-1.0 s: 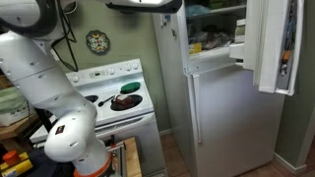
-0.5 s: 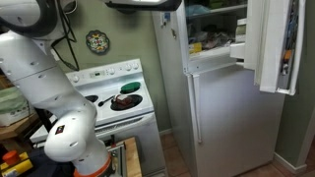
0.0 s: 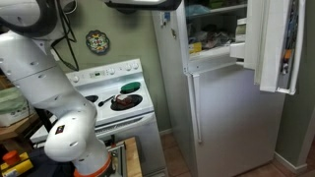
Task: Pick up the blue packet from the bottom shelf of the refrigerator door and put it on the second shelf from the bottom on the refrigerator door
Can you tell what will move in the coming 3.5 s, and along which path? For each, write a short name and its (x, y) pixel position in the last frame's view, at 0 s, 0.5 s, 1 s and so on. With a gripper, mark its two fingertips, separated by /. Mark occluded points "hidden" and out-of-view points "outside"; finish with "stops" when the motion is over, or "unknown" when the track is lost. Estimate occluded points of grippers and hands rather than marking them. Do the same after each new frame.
gripper: outside outside outside outside outside outside outside/(188, 10) outside

